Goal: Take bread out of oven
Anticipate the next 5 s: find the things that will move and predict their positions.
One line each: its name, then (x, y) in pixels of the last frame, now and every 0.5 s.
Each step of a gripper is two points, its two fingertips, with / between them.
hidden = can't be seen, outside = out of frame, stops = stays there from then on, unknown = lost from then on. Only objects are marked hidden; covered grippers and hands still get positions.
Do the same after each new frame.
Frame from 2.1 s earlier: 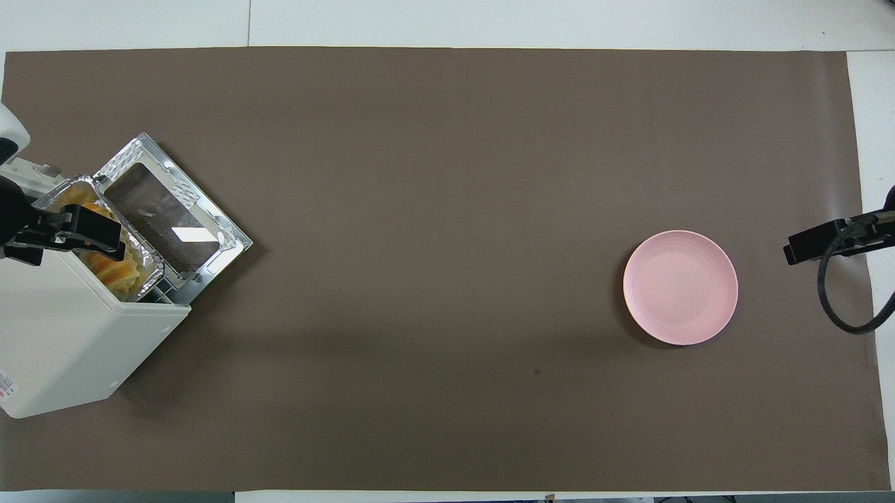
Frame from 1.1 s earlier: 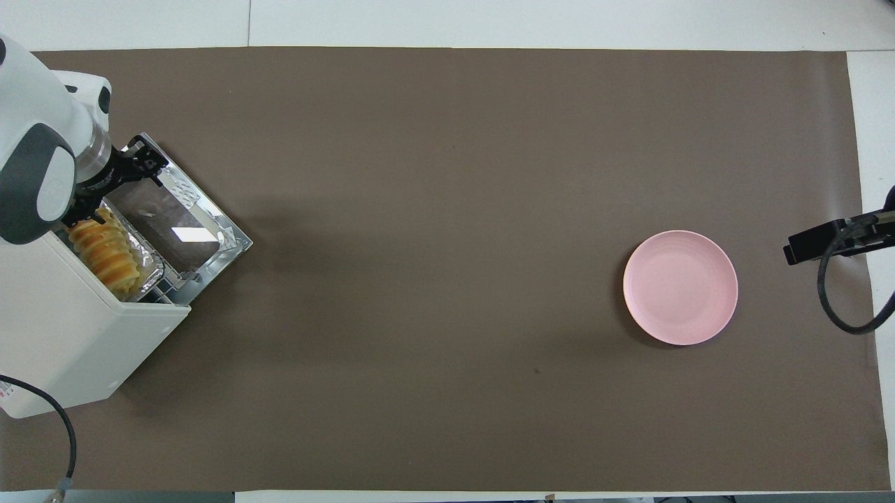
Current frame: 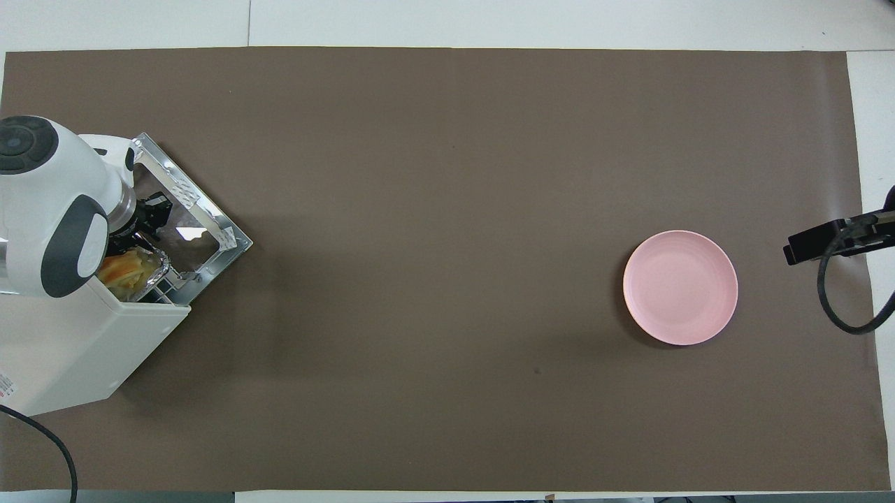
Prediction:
aluminium foil tray: (109, 240) (145, 234) (369, 218) (410, 238) stops
golden ridged bread roll: (108, 246) (147, 230) (371, 218) (413, 236) stops
robot's left gripper: (147, 236)/(143, 239) (224, 196)/(222, 196) (414, 235)/(413, 235) (440, 252)/(439, 252) (437, 212)/(395, 223) (197, 185)/(129, 203) (111, 266)/(32, 279) (112, 270)/(33, 283) (122, 258)/(46, 270) stops
robot's right gripper: (869, 241)/(792, 255) (869, 241)/(792, 255) (869, 241)/(792, 255) (869, 241)/(792, 255) (869, 241)/(792, 255) (874, 244)/(797, 257) (832, 236)/(757, 250) (613, 235)/(548, 234) (492, 239)/(438, 232) (477, 225)/(428, 218) (467, 226)/(442, 223)

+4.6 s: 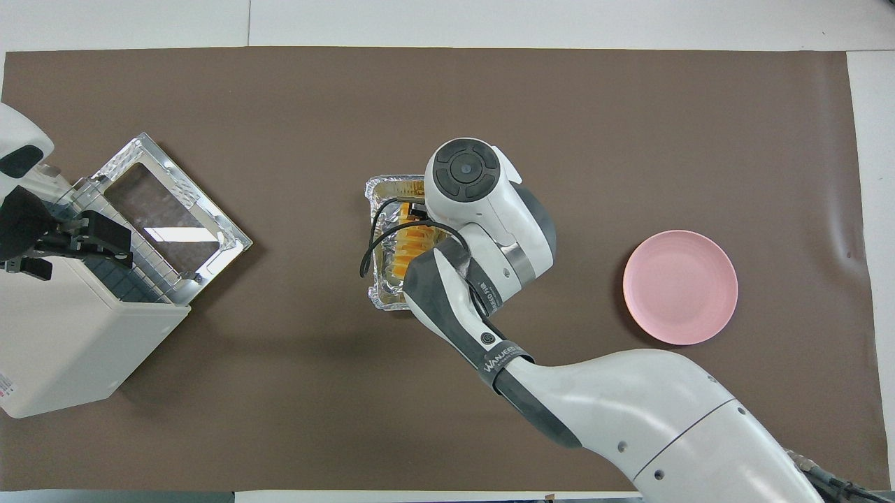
aluminium foil tray: (410, 243) (412, 243) (432, 226) (504, 193) (613, 170) (649, 164) stops
golden ridged bread roll: (414, 240) (416, 240) (435, 226) (505, 194) (611, 171) (644, 166) (644, 165) (642, 165) (642, 165) (642, 163) (651, 162)
robot's right gripper: (478, 225)/(430, 219) (462, 226)/(447, 224) (459, 215)/(458, 215) (556, 156)/(555, 156) (656, 142)/(655, 142) (668, 143)/(667, 143) (676, 136)/(661, 138) (695, 133)/(645, 141) (662, 155)/(614, 165) (649, 158)/(626, 162) (645, 158)/(639, 159)

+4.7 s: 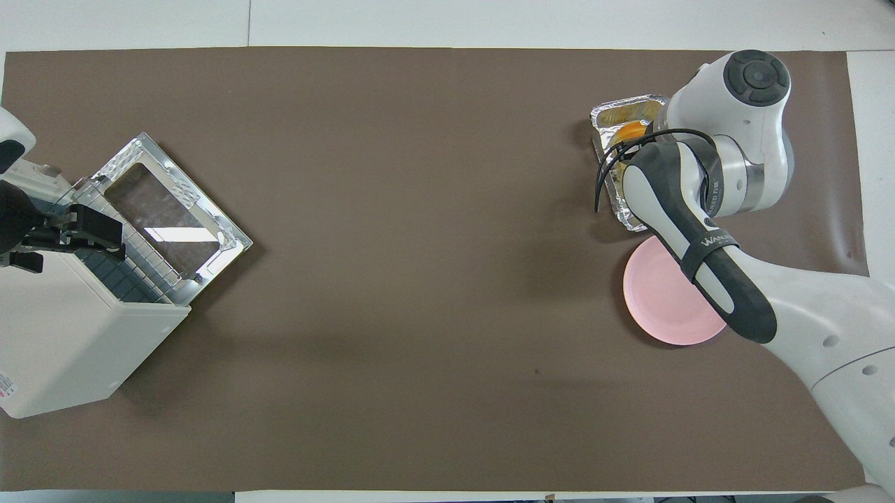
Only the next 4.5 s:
golden ridged bread roll: (642, 162) (656, 162) (671, 172) (692, 258) (677, 276) (669, 279) stops
robot's right gripper: (643, 159)/(632, 161) (654, 157)/(648, 158) (692, 177)/(685, 178) (695, 252)/(689, 253) (677, 274)/(670, 274) (682, 276)/(662, 278) (722, 257)/(667, 263) (818, 237)/(750, 251) (891, 259)/(815, 277) outside/(826, 252)

